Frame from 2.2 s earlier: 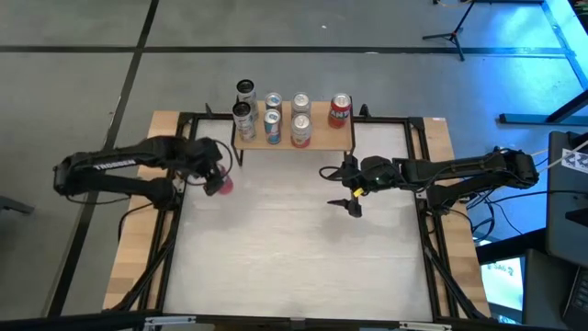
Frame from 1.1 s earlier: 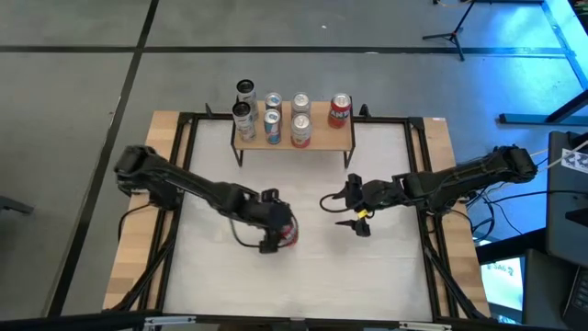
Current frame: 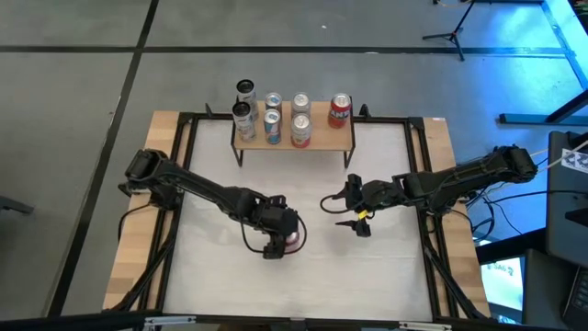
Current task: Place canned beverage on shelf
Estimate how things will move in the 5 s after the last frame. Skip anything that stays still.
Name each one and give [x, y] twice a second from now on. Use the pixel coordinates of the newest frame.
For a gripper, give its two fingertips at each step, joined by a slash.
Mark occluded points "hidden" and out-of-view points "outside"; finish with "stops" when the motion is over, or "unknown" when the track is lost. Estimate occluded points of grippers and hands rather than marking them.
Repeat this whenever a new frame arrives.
red soda can: [291, 239] [288, 239] [290, 238] [294, 234] [294, 234] [297, 232] [316, 210] [340, 158] [340, 138] [339, 133] [337, 133]
robot's left gripper: [289, 223]/[288, 245] [274, 216]/[275, 239] [273, 225]/[274, 246] [280, 217]/[284, 238] stops
robot's right gripper: [335, 223]/[333, 199] [327, 228]/[325, 205] [304, 241]/[299, 217] [293, 243]/[289, 219] [291, 244]/[288, 220] [290, 241]/[287, 223] [310, 222]/[308, 203] [337, 160]/[341, 140] [335, 144]/[336, 125] [332, 139]/[333, 122] [331, 137]/[334, 119]

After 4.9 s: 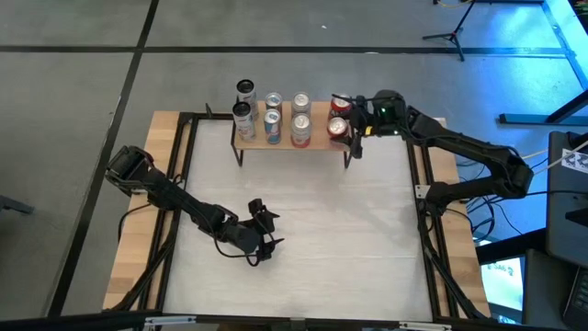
robot's left gripper: [280, 217]/[284, 238] [280, 217]/[284, 238] [280, 217]/[284, 238] [281, 218]/[284, 239] [289, 222]/[292, 243] [282, 217]/[281, 222] [266, 202]/[266, 202] [248, 198]/[248, 198] [242, 191]/[242, 191] stops
robot's right gripper: [331, 136]/[334, 119] [331, 138]/[334, 118] [332, 136]/[336, 114] [335, 134]/[340, 111] [342, 153]/[347, 131] [339, 188]/[339, 184] [342, 204]/[342, 203] [346, 204]/[346, 203] [353, 206]/[353, 205] [366, 198]/[366, 197] [372, 202]/[372, 201]

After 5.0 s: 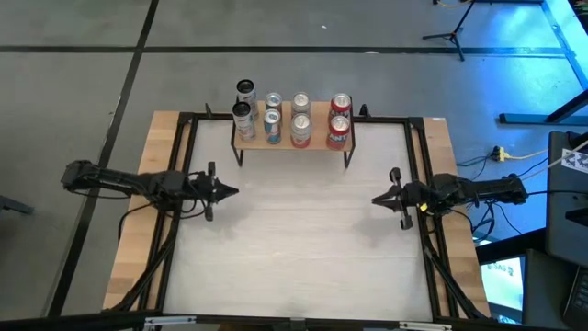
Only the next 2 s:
robot's left gripper: [239, 192]/[239, 192] [235, 180]/[235, 181] stops

